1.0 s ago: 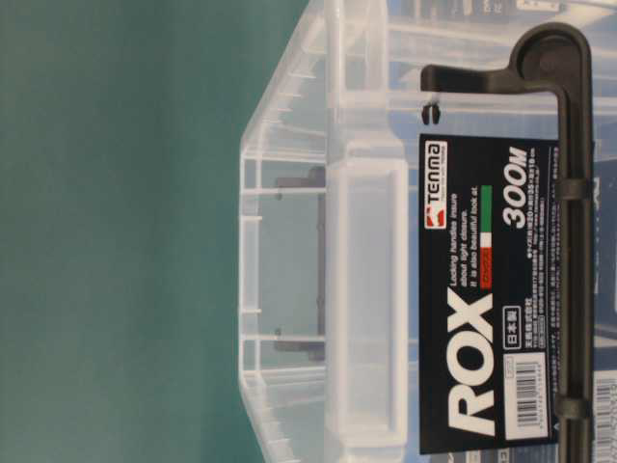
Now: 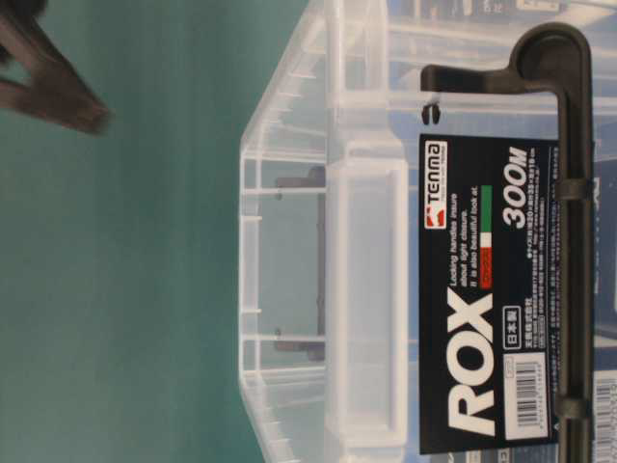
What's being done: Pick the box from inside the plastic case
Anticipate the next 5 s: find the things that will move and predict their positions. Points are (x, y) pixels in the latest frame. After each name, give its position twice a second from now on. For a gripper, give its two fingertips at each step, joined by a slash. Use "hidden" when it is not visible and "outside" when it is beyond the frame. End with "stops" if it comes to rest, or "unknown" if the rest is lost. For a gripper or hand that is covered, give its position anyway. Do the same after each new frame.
small black box with white label: (564, 410) (564, 410) (564, 410) (564, 410) (563, 409) (562, 406) (545, 402) (519, 399) (500, 386) (312, 345) (43, 162)
black robot gripper: (102, 125)/(108, 116) (203, 243)/(209, 233) (285, 321)/(292, 312) (360, 394)/(374, 356) (445, 440)/(434, 375) (496, 441)/(468, 377) (535, 428)/(499, 380) (531, 423)/(496, 383) (511, 407)/(477, 374) (290, 359)/(305, 330) (18, 161)/(45, 161)

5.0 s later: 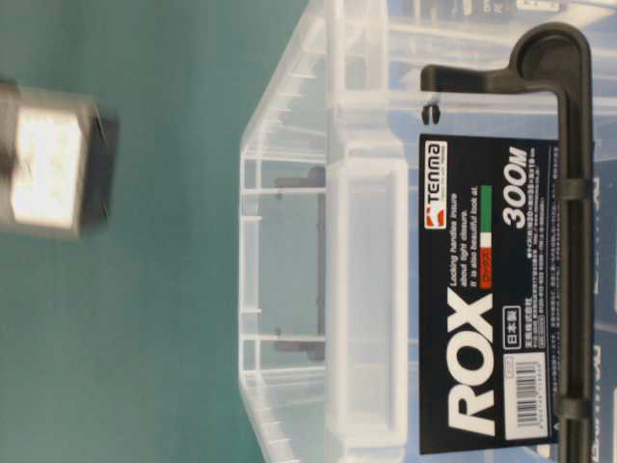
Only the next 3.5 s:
small black box with white label: (40, 160) hidden hidden (169, 0) (218, 6) (219, 9) (175, 15) hidden
black robot gripper: (15, 159)/(43, 159) outside outside outside (195, 4)/(204, 0) (196, 7)/(206, 0) (152, 15)/(198, 0) outside

